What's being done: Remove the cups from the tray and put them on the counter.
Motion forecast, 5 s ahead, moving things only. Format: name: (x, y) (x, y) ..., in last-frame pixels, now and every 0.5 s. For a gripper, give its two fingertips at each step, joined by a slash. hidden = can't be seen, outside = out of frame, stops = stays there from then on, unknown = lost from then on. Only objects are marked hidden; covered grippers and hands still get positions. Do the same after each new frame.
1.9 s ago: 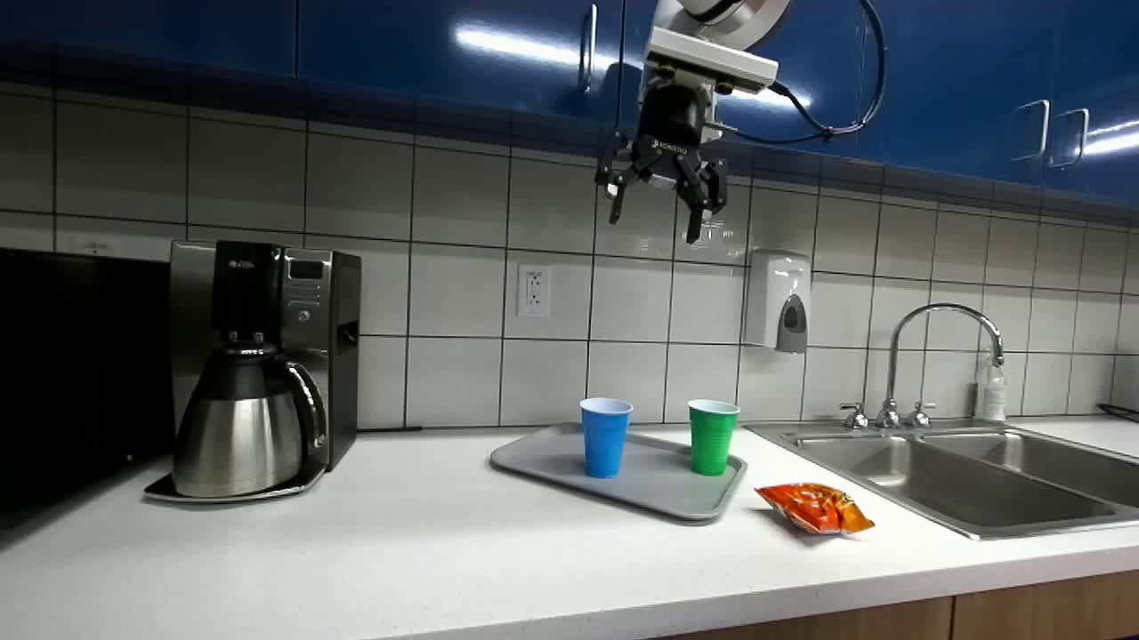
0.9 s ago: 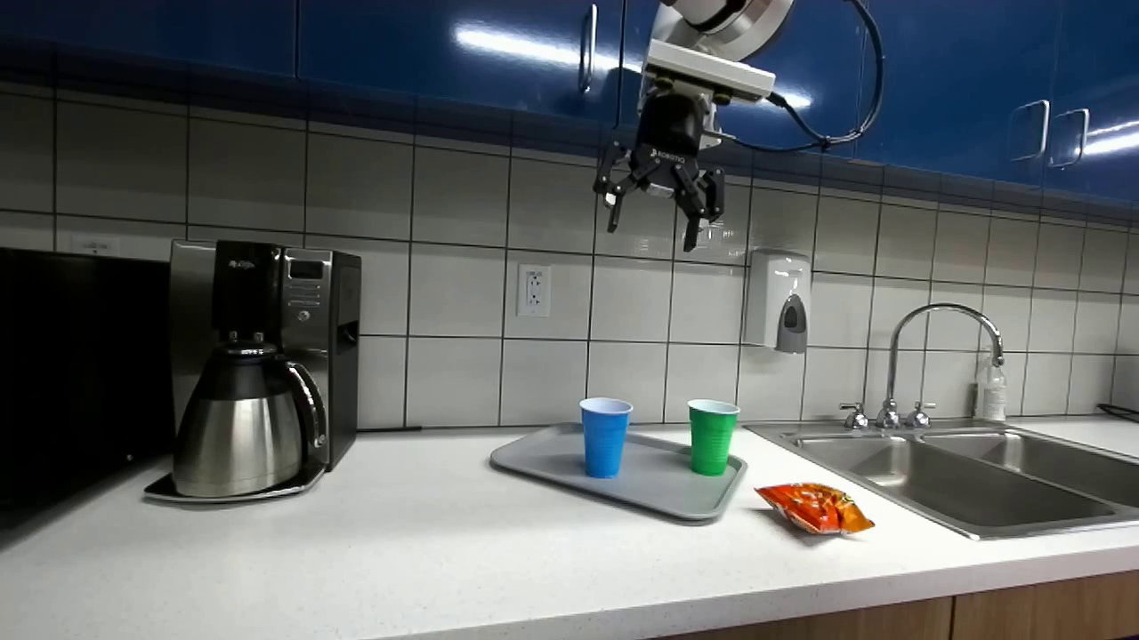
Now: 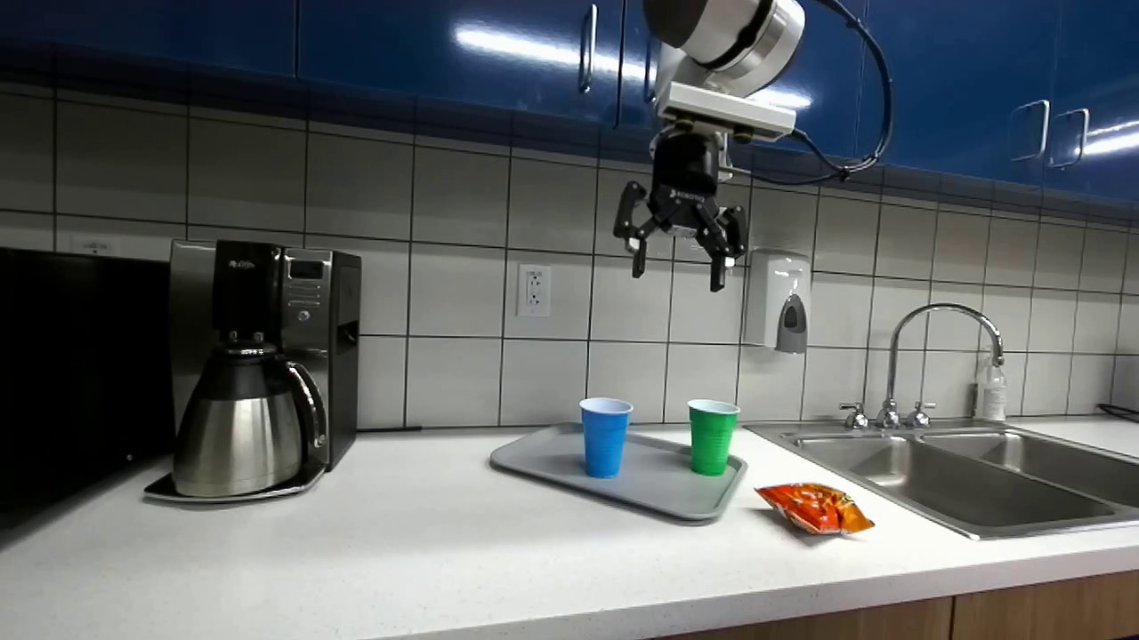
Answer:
gripper: (714, 291)/(643, 277) (724, 333)/(654, 324) (718, 349)/(654, 345) (715, 358)/(657, 356) (703, 369)/(651, 367) (691, 375)/(643, 376) (676, 382)/(634, 386) (669, 384)/(629, 389) (654, 398)/(615, 403) stops

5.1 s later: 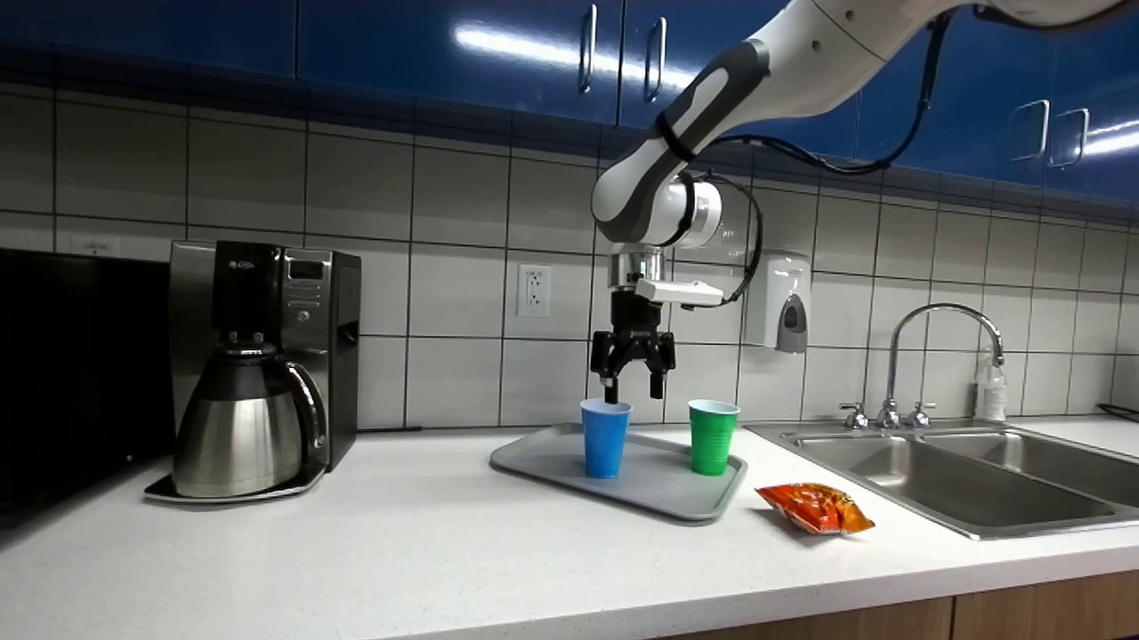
blue plastic cup: (605, 437) (605, 437) (605, 437) (605, 437) (605, 437) (605, 437) (605, 439) (606, 435) (607, 431) (599, 421) (575, 418)
gripper: (654, 398)/(615, 403) (648, 397)/(610, 405) (638, 407)/(601, 416) (626, 402)/(590, 412) (620, 409)/(585, 420) (612, 419)/(577, 430) (602, 430)/(582, 436) (593, 433)/(592, 433) (592, 424)/(592, 424) (590, 412)/(589, 412) (562, 410)/(561, 410)

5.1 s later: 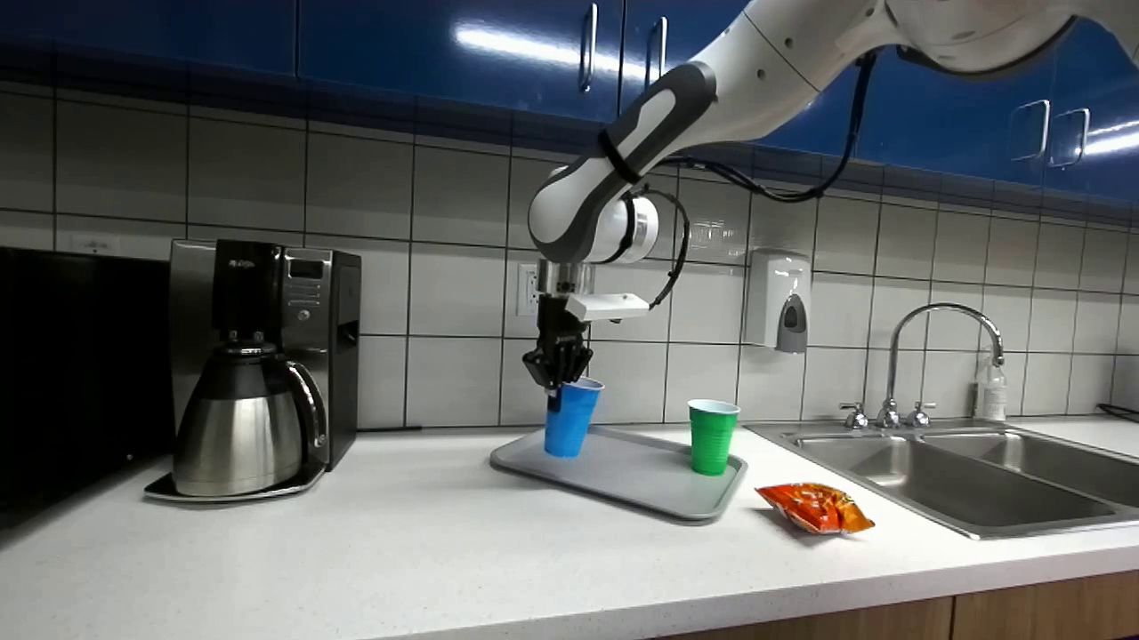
blue plastic cup: (571, 418) (541, 425) (536, 432) (541, 436) (543, 438) (544, 440) (542, 455) (539, 469) stops
gripper: (556, 410)/(556, 411) (521, 417)/(521, 417) (519, 424)/(518, 424) (524, 428)/(523, 429) (525, 429)/(524, 429) (528, 431)/(527, 432) (535, 431)/(524, 435) (547, 422)/(511, 434) (550, 417)/(505, 430) stops

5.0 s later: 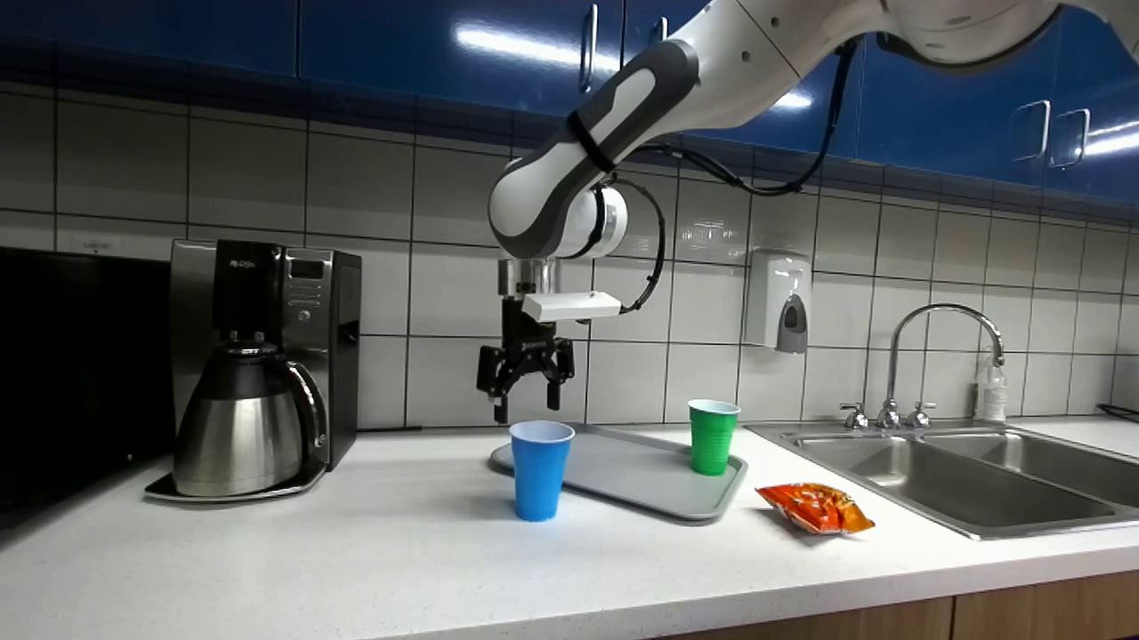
gripper: (550, 409)/(505, 423) (550, 375)/(506, 386) (565, 349)/(522, 359) (604, 337)/(564, 348) (635, 334)/(598, 349) (672, 342)/(635, 358) (705, 349)/(668, 366) (719, 360)/(682, 377) (722, 376)/(686, 393) (718, 389)/(682, 406) (714, 400)/(679, 417)

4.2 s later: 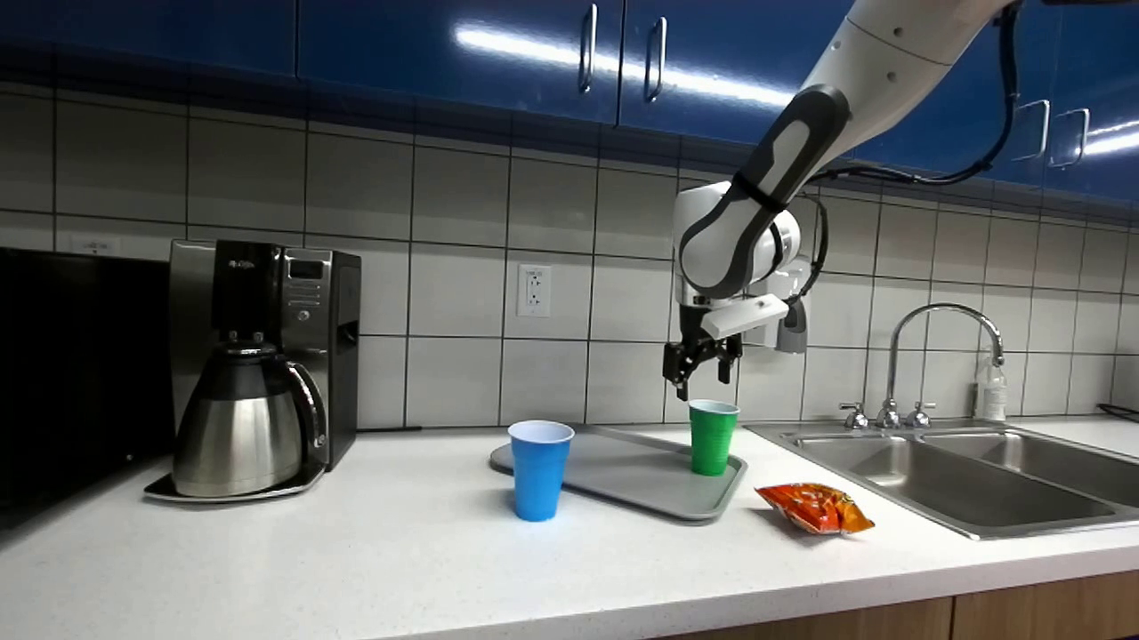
green plastic cup: (712, 437) (712, 437) (712, 437) (713, 437) (715, 436) (717, 436) (715, 417) (724, 397) (750, 396) (779, 406) (808, 423)
gripper: (721, 381)/(685, 399) (717, 393)/(681, 411) (714, 405)/(679, 424) (718, 414)/(682, 432) (711, 425)/(691, 434) (700, 430)/(700, 430) (697, 412)/(696, 412) (702, 389)/(701, 389) (731, 389)/(730, 389) (760, 399)/(759, 399) (787, 416)/(786, 416)

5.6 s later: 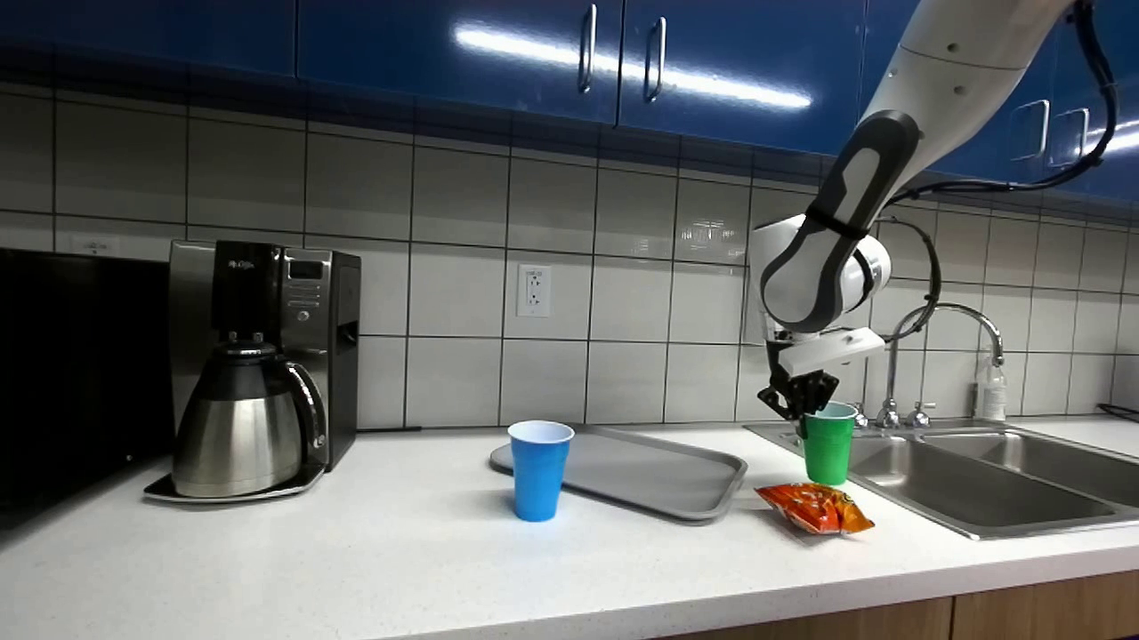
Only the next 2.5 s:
gripper: (804, 435)/(803, 435) (809, 443)/(808, 443) (819, 442)/(799, 448) (827, 417)/(782, 432) (819, 381)/(770, 395) (793, 351)/(745, 367)

